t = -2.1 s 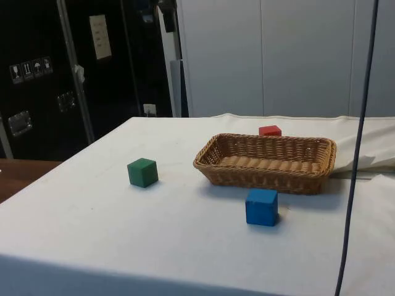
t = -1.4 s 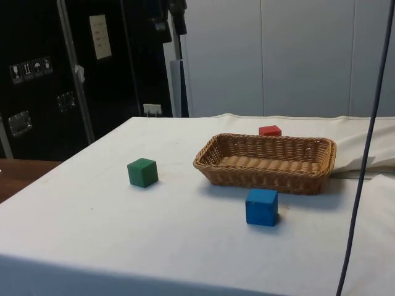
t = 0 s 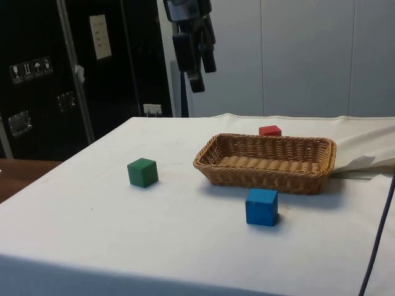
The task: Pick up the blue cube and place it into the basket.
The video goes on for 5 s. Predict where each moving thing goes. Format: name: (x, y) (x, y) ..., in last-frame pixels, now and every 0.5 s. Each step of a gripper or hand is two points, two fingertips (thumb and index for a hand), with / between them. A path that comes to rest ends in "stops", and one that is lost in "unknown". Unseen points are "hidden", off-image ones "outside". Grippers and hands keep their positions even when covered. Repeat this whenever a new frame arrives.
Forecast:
robot gripper: (198, 91)/(210, 71) (208, 110)/(220, 87) (214, 121)/(226, 98) (229, 140)/(240, 116) (240, 164)/(253, 138) (247, 185)/(260, 157) (252, 200)/(265, 173) (256, 206)/(269, 179) (258, 210)/(270, 184) (258, 211)/(269, 185) (258, 214)/(268, 188)

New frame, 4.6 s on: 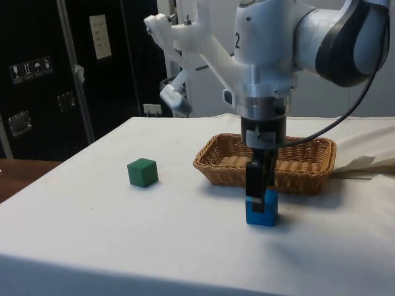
blue cube: (262, 207) (262, 207) (262, 207) (262, 207) (261, 208) (246, 195) (228, 178) (215, 162) (211, 146) (214, 131) (224, 115)
robot gripper: (258, 212)/(268, 186) (257, 214)/(268, 188) (257, 217)/(267, 191) (259, 221)/(266, 201) (261, 221)/(266, 204) (245, 207)/(251, 191) (226, 190)/(233, 175) (212, 173)/(220, 158) (208, 157)/(216, 143) (211, 141)/(219, 129) (220, 125)/(230, 113)
human hand: outside outside outside outside (148, 61)/(147, 64) (139, 68)/(138, 72) (128, 77)/(127, 81) (123, 82)/(121, 86) (126, 81)/(124, 85) (134, 79)/(131, 84) (154, 75)/(152, 79)

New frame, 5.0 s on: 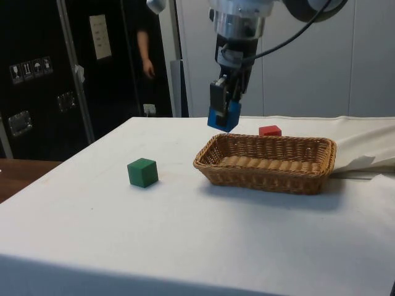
blue cube: (224, 115) (233, 113) (240, 121) (243, 136) (245, 147) (246, 152) stops
robot gripper: (220, 125)/(230, 113) (229, 122)/(239, 111) (236, 130)/(247, 120) (240, 145)/(249, 135) (242, 156)/(251, 145) (241, 159)/(254, 146) (237, 155)/(253, 140) (230, 148)/(249, 132) (216, 131)/(236, 116) (202, 115)/(224, 103) (194, 107)/(217, 95)

